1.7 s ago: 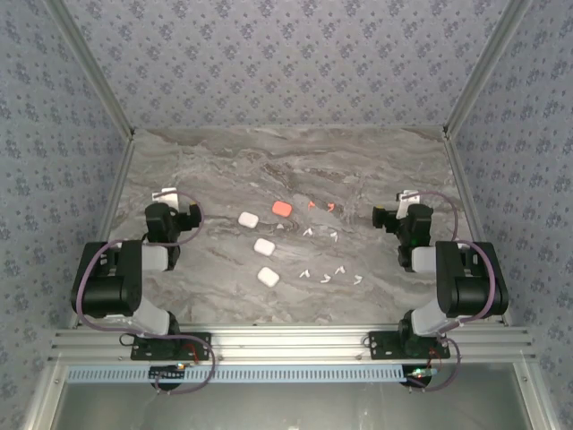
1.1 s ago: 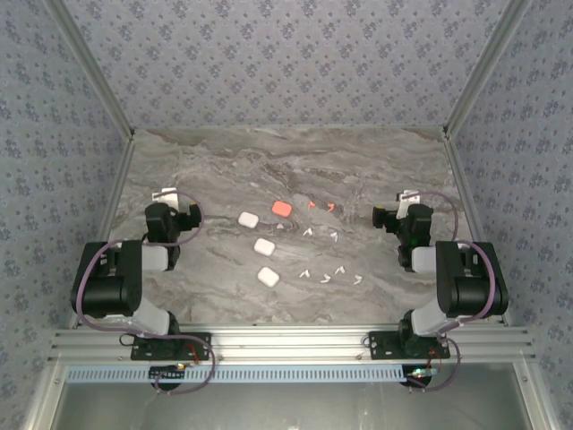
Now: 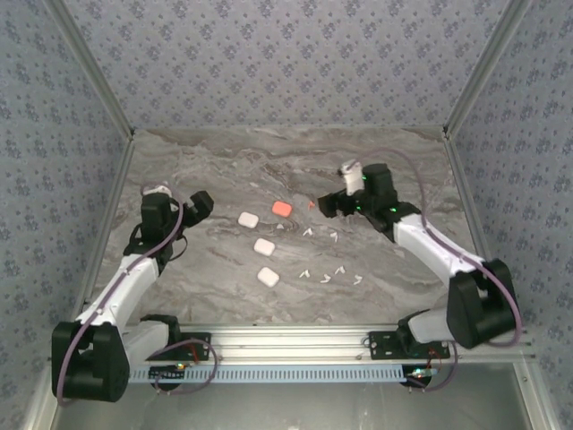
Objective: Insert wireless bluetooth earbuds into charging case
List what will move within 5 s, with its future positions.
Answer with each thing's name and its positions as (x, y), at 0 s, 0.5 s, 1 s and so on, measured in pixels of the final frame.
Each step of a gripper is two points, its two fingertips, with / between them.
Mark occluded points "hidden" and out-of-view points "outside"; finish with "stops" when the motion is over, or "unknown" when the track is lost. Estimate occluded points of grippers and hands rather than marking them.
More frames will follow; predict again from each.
orange charging case: (282, 209) (282, 209) (281, 209) (281, 209) (289, 208) (311, 199) (315, 199) (317, 199) (315, 198) (314, 197) (311, 195)
robot's left gripper: (183, 209)/(206, 194) (199, 208)/(221, 193) (195, 209)/(218, 193) (194, 210)/(217, 194) (204, 205)/(225, 191) (255, 182)/(269, 179) (302, 191)/(312, 196) (315, 200)/(322, 203) (318, 202)/(322, 203) (319, 201)/(321, 202) (308, 195)/(311, 197)
robot's right gripper: (321, 197)/(348, 185) (278, 215)/(296, 195) (277, 221)/(291, 204) (279, 216)/(288, 205) (289, 214)/(297, 204) (313, 208)/(323, 195) (320, 207)/(331, 194) (315, 212)/(325, 197) (313, 211)/(323, 196) (312, 209)/(327, 189) (327, 206)/(345, 182)

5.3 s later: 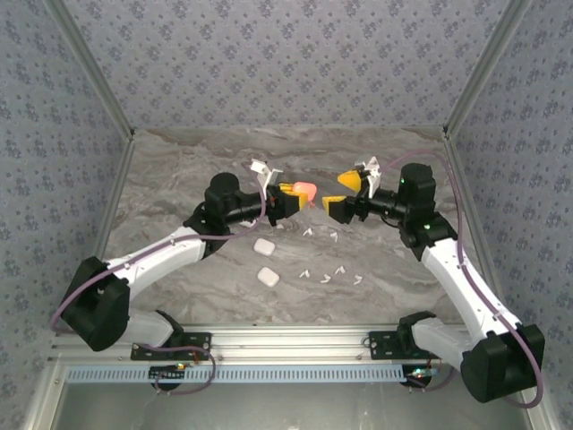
orange charging case: (304, 192) (303, 189) (303, 185) (302, 194) (307, 204) (308, 208) (308, 209) (308, 208) (307, 205) (312, 203) (312, 200)
orange earbud: hidden hidden (330, 207) (330, 207) (330, 207) (330, 207) (330, 207) (332, 208) hidden (336, 178) (323, 192)
robot's left gripper: (305, 190)/(308, 194) (306, 188)/(308, 192) (304, 186)/(307, 190) (299, 194)/(302, 200) (307, 206)/(309, 212) (308, 209)/(310, 216) (308, 210)/(310, 217) (308, 209)/(310, 217) (307, 207)/(309, 214) (313, 205)/(315, 212) (314, 201)/(316, 208)
robot's right gripper: (323, 199)/(338, 179) (314, 192)/(326, 177) (312, 179)/(324, 165) (334, 170)/(349, 157) (339, 196)/(356, 197) (327, 198)/(339, 198) (327, 204)/(336, 204) (329, 203)/(334, 203) (339, 183)/(344, 181) (338, 178)/(341, 173) (322, 192)/(325, 187)

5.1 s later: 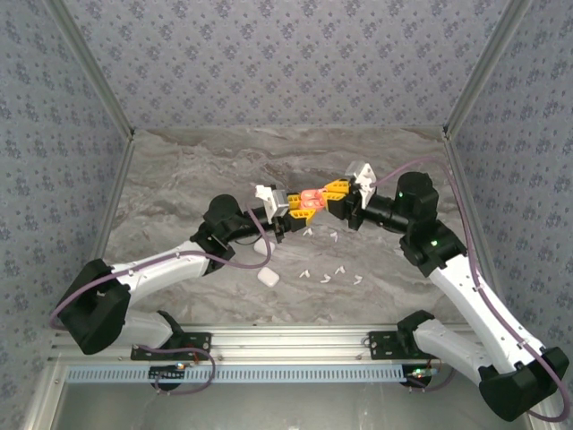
robot's right gripper: (321, 194)/(324, 188) (321, 198)/(324, 193) (319, 202)/(323, 196) (317, 205)/(325, 190) (332, 184)/(347, 171) (324, 190)/(347, 188) (309, 191)/(332, 192) (300, 200)/(321, 197) (303, 203)/(314, 199) (306, 204)/(311, 203) (324, 184)/(329, 183)

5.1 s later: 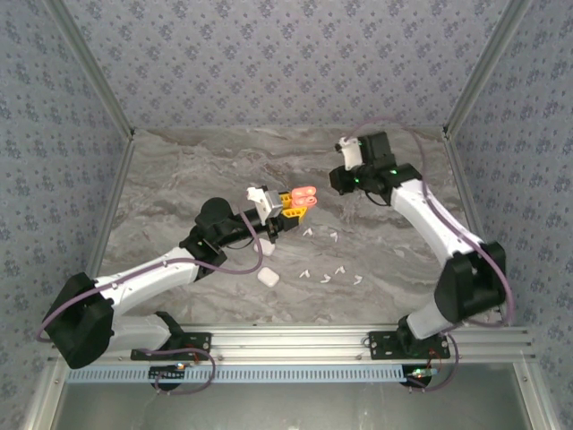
orange earbud: hidden (331, 174) (317, 183) (304, 193) (299, 198) (300, 199) (301, 200) (300, 201) (300, 202) hidden hidden
robot's right gripper: (331, 176)/(335, 175) (334, 167)/(337, 165) (307, 188)/(309, 184) (301, 195)/(303, 191) (300, 196)/(303, 192) (301, 199)/(304, 194) (300, 199)/(316, 176) (304, 194)/(320, 175) (299, 205)/(311, 187) (304, 212)/(315, 191) (308, 204)/(327, 184)

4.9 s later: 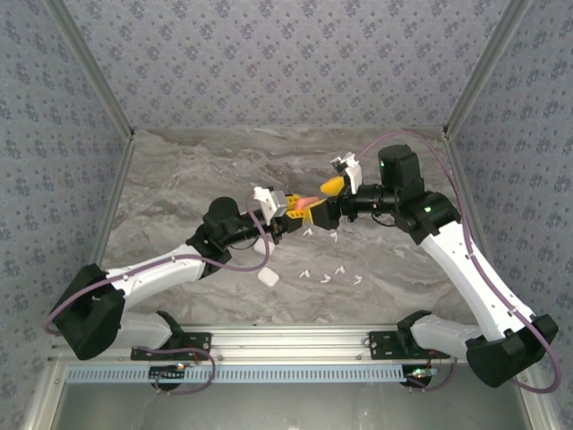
orange charging case: (307, 203) (290, 192) (269, 178) (273, 194) stops
robot's left gripper: (308, 202)/(311, 208) (283, 184)/(287, 188) (273, 178)/(277, 178) (276, 193)/(279, 191) (268, 194)/(276, 191) (247, 177)/(258, 173) (206, 186)/(228, 179) (191, 186)/(216, 177) (190, 187)/(216, 178) (191, 189)/(217, 180) (193, 190)/(219, 181)
robot's right gripper: (305, 208)/(321, 188) (342, 188)/(372, 182) (350, 189)/(378, 193) (356, 186)/(384, 193) (356, 187)/(384, 194) (343, 197)/(371, 198) (294, 236)/(318, 219) (262, 251)/(279, 231) (265, 256)/(277, 240) (264, 255)/(274, 241) (264, 254)/(271, 242)

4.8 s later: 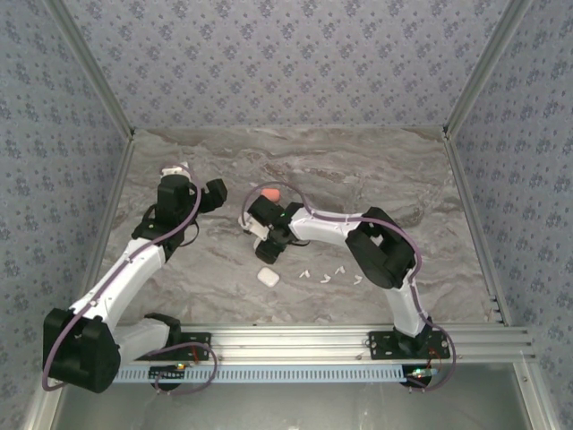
white charging case: (263, 246) (264, 245) (280, 222) (296, 199) (307, 184) (309, 183) (310, 184) (312, 186) (317, 187) (315, 184) (311, 187)
robot's left gripper: (192, 190)/(219, 181) (194, 190)/(221, 182) (233, 172)/(251, 170) (288, 176)/(298, 179) (305, 183)/(310, 185) (308, 182)/(311, 183) (310, 182)/(312, 183) (314, 187)/(315, 190) (316, 187)/(318, 191) (315, 185)/(317, 189) (312, 189)/(314, 194)
robot's right gripper: (264, 255)/(273, 239) (266, 251)/(272, 241) (298, 200)/(307, 190) (306, 193)/(313, 179) (307, 192)/(315, 179) (308, 190)/(317, 176) (313, 195)/(334, 164) (324, 189)/(342, 168) (324, 184)/(339, 169) (324, 177)/(338, 163) (339, 173)/(357, 162)

